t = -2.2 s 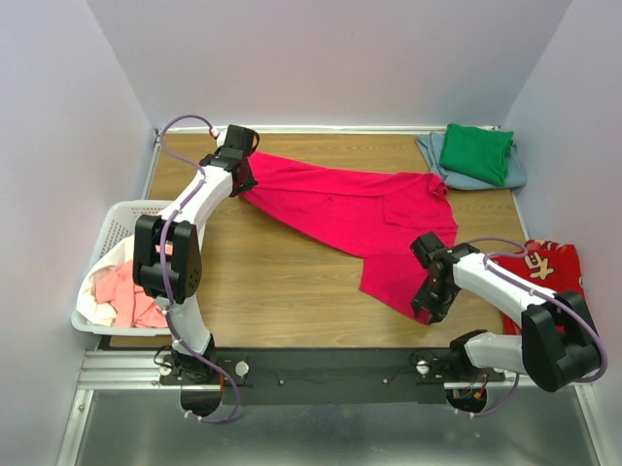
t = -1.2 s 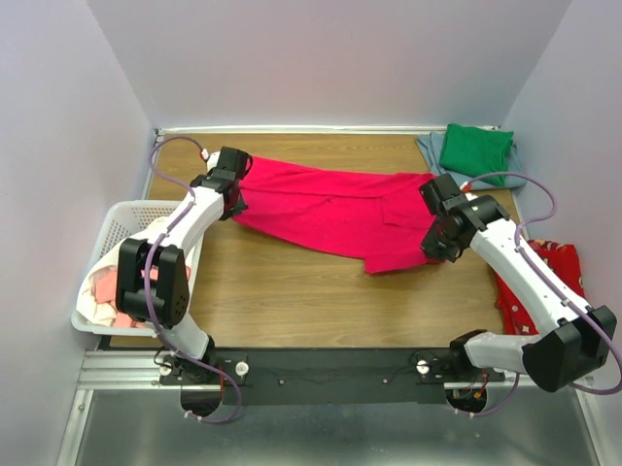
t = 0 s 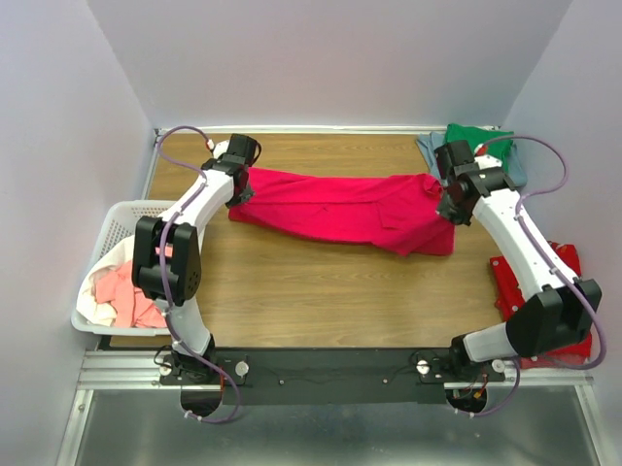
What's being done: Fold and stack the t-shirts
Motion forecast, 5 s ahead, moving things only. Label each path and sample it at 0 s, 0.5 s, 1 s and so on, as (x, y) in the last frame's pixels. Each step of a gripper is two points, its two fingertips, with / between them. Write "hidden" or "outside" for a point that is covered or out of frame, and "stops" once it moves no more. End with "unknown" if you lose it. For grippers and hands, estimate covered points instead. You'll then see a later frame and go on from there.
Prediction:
robot's left gripper: (237, 202)/(237, 202) (236, 194)/(236, 194) (231, 191)/(233, 191) (228, 161)/(235, 159) (231, 187)/(237, 185) stops
robot's right gripper: (453, 219)/(453, 219) (450, 196)/(450, 196) (433, 178)/(444, 183) (429, 163)/(443, 170) (400, 189)/(413, 195) (390, 208)/(401, 214) (389, 211)/(398, 216) (391, 214)/(392, 215) (391, 202)/(391, 202) (380, 180)/(384, 182) (375, 169)/(387, 174)

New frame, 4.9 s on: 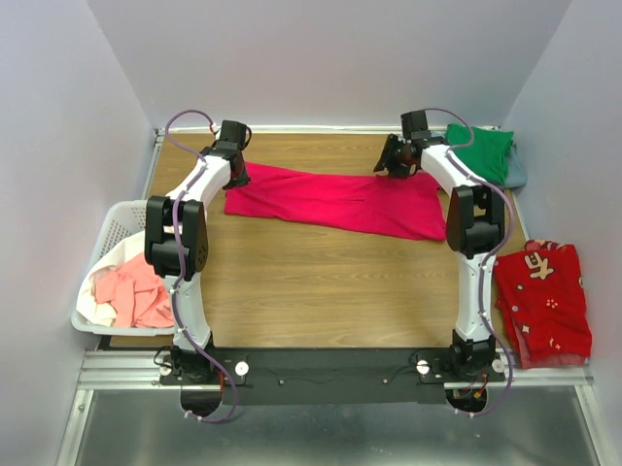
pink-red t-shirt: (341, 202) (341, 202) (341, 202) (334, 214) (327, 228) (314, 226) (314, 226) (314, 226) (314, 226) (314, 226) (305, 227)
robot's left gripper: (233, 186)/(238, 185) (236, 200)/(241, 199) (240, 206)/(245, 205) (232, 238)/(237, 237) (239, 278)/(245, 277) (247, 294)/(252, 294) (278, 197)/(283, 197) (321, 164)/(327, 166) (352, 178)/(358, 181) (353, 188)/(359, 191) (332, 184)/(340, 185)
robot's right gripper: (375, 171)/(387, 176) (375, 169)/(387, 174) (375, 169)/(387, 174) (383, 184)/(395, 189) (383, 200)/(394, 204) (365, 176)/(375, 181) (375, 144)/(388, 148) (403, 137)/(422, 144) (405, 174)/(423, 181) (402, 177)/(420, 185) (399, 187)/(415, 195)

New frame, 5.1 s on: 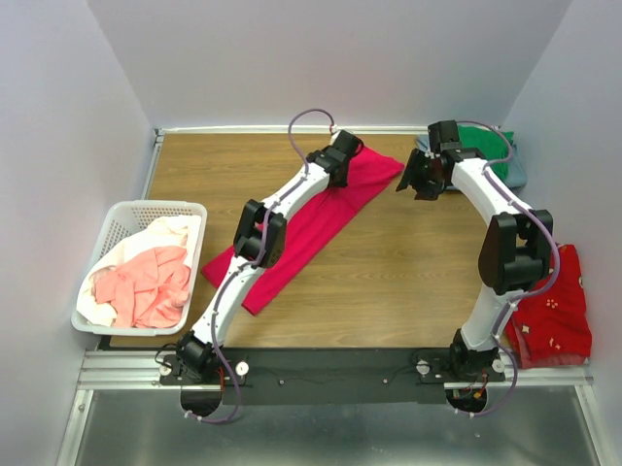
pink-red t-shirt: (303, 227) (292, 221) (293, 219) (294, 219) (298, 223) (320, 230) (339, 239) (344, 244) stops
robot's left gripper: (328, 182)/(335, 183) (311, 169)/(320, 169) (306, 119)/(316, 119) (259, 146)/(269, 145) (242, 148)/(252, 147) (245, 147)/(255, 146) (248, 150)/(257, 149) (264, 194)/(272, 195) (288, 264)/(297, 266) (306, 318)/(316, 321) (296, 334)/(307, 336)
robot's right gripper: (398, 190)/(415, 197) (395, 200)/(411, 207) (340, 220)/(356, 219) (281, 251)/(295, 245) (275, 268)/(288, 260) (309, 275)/(321, 268) (346, 277)/(357, 274) (355, 281)/(371, 277) (361, 281)/(379, 279) (377, 303)/(400, 305) (377, 318)/(398, 320)

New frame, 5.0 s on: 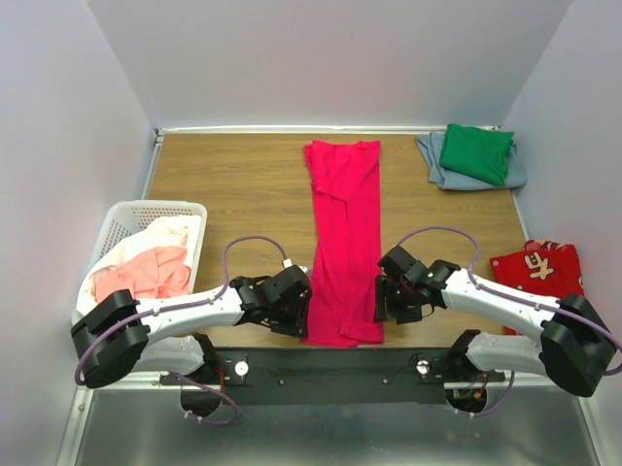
pink-red t-shirt: (344, 244) (344, 244) (344, 244) (346, 247) (346, 235) (348, 219) (350, 207) (349, 203) (347, 200) (347, 198) (346, 195)
robot's left gripper: (297, 334)/(307, 336) (303, 335)/(313, 337) (308, 336)/(310, 336) (309, 335)/(309, 335) (321, 307)/(321, 307) (315, 250)/(315, 250) (319, 213)/(319, 213) (320, 194)/(320, 194) (305, 162)/(307, 162) (307, 184)/(309, 185) (328, 196)/(329, 197)
robot's right gripper: (375, 319)/(396, 321) (371, 332)/(388, 332) (376, 336)/(376, 336) (380, 340)/(380, 340) (371, 310)/(371, 310) (385, 269)/(385, 269) (388, 226)/(388, 226) (381, 203)/(384, 204) (379, 164)/(394, 167) (374, 197)/(387, 199) (359, 214)/(372, 216)

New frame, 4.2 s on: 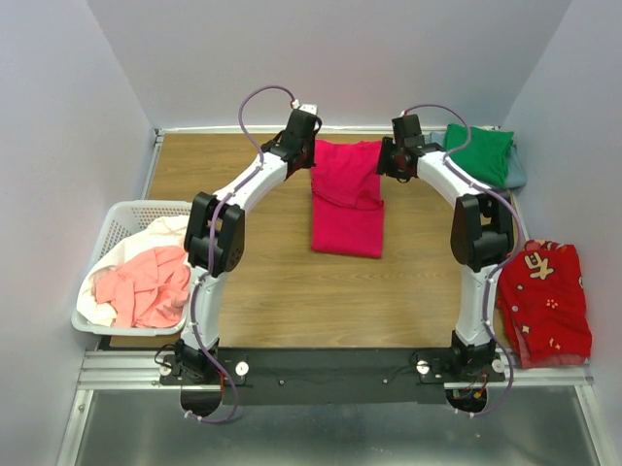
pink-red t-shirt: (347, 199) (346, 197) (345, 195) (344, 191) (344, 189) (344, 189) (345, 185) stops
robot's left gripper: (304, 159)/(306, 160) (313, 186)/(315, 187) (330, 203)/(332, 204) (336, 198)/(337, 198) (331, 198)/(332, 198) (329, 192)/(330, 193) (324, 195)/(325, 195) (321, 210)/(322, 211) (329, 224)/(332, 224) (322, 235)/(325, 237) (314, 222)/(325, 225)
robot's right gripper: (378, 173)/(392, 176) (364, 203)/(377, 205) (358, 217)/(370, 218) (357, 205)/(369, 206) (359, 199)/(371, 200) (357, 188)/(369, 189) (362, 169)/(374, 170) (383, 165)/(397, 168) (378, 198)/(394, 200) (375, 219)/(394, 222) (374, 218)/(395, 221)

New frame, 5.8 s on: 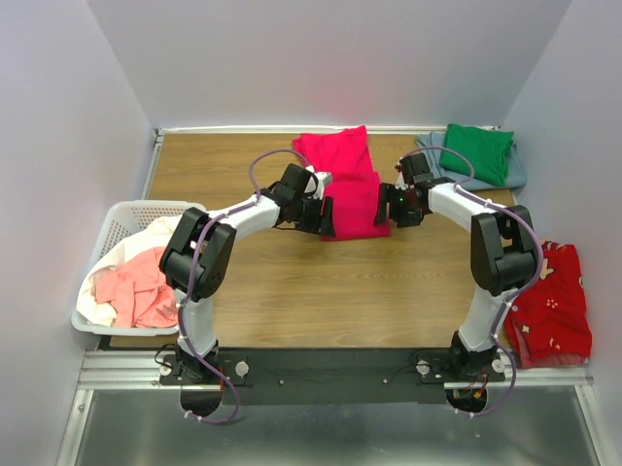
pink-red t-shirt: (346, 183) (346, 183) (346, 183) (346, 183) (344, 185) (342, 200) (334, 221) (329, 220) (326, 213) (323, 206) (321, 202)
robot's left gripper: (321, 232)/(335, 234) (326, 232)/(336, 233) (320, 237)/(330, 238) (322, 234)/(331, 235) (327, 235)/(327, 235) (317, 251)/(317, 251) (305, 270)/(305, 270) (302, 251)/(302, 251) (302, 223)/(302, 223) (295, 195)/(295, 195) (297, 175)/(297, 175)
robot's right gripper: (376, 222)/(397, 225) (376, 221)/(395, 224) (376, 221)/(394, 224) (375, 227)/(389, 230) (381, 235)/(381, 235) (377, 255)/(377, 255) (369, 270)/(369, 270) (371, 243)/(371, 243) (365, 218)/(365, 218) (352, 186)/(352, 186) (351, 180)/(351, 180)

